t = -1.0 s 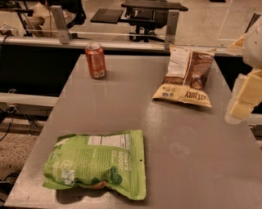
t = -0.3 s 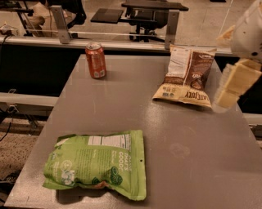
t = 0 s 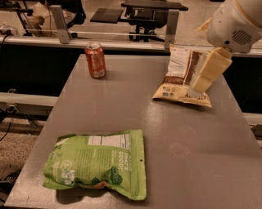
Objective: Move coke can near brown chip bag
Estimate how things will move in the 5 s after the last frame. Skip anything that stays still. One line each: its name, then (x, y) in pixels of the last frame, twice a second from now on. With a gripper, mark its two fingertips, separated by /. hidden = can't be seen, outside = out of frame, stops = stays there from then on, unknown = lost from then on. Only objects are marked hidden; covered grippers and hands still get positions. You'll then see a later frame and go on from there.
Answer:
red coke can: (96, 60) (96, 60) (96, 60) (96, 60) (96, 60) (96, 60) (96, 60) (97, 60) (101, 58) (113, 59) (124, 63)
robot gripper with yellow fingers: (193, 93)/(197, 31) (157, 78)/(165, 28) (123, 69)/(137, 29) (105, 68)/(119, 34) (94, 69)/(107, 39) (88, 67)/(100, 41) (88, 64)/(96, 47) (91, 62)/(96, 52) (95, 59)/(100, 49) (108, 61)/(112, 51) (119, 65)/(123, 55)

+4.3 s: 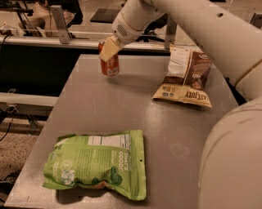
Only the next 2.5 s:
red coke can: (109, 58) (120, 62) (132, 66) (141, 69) stops
robot gripper with yellow fingers: (104, 59)/(108, 50) (115, 63)/(119, 54) (127, 68)/(131, 58) (137, 71)/(140, 61) (137, 72)/(141, 61) (138, 77)/(145, 56)

